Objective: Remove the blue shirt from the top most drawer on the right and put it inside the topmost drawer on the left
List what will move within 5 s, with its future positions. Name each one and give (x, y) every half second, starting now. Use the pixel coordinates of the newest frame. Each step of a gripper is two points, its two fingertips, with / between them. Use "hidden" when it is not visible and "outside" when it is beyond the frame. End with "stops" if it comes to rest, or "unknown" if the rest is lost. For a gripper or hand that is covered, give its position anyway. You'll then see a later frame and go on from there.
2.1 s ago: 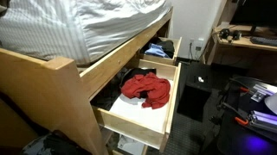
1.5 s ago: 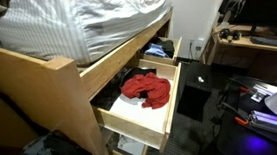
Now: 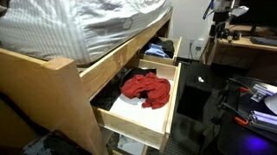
gripper: (218, 37)/(212, 41) (205, 32)/(198, 36) (195, 31)/(188, 35) (190, 34)/(184, 38) (186, 36)/(183, 42) (190, 31)/(186, 37) (177, 36)/(173, 42) (174, 37)/(170, 41) (174, 37)/(170, 41) (174, 37)/(170, 40) (173, 46)/(170, 49)

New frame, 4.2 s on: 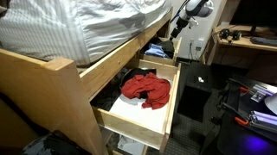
blue shirt: (156, 51) (156, 51) (156, 51) (156, 51) (156, 51) (156, 51) (156, 51) (157, 51) (158, 51) (159, 51) (162, 47)
gripper: (175, 37)/(171, 39) (173, 39)/(170, 42) (173, 48)/(169, 51) (172, 51)/(168, 53) (171, 52)/(166, 54) (170, 53)/(165, 55) (167, 52)/(162, 54) (164, 54)/(161, 55) (164, 56)/(164, 56) (170, 53)/(170, 53) (172, 37)/(172, 37)

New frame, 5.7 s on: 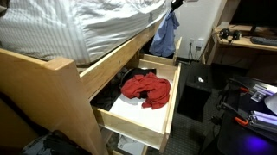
blue shirt: (165, 36) (167, 26) (167, 22) (163, 17) (159, 11) (154, 6) (145, 6) (142, 8) (144, 12) (146, 16) (147, 37)
gripper: (172, 11)/(172, 11) outside outside outside outside outside outside outside outside outside outside

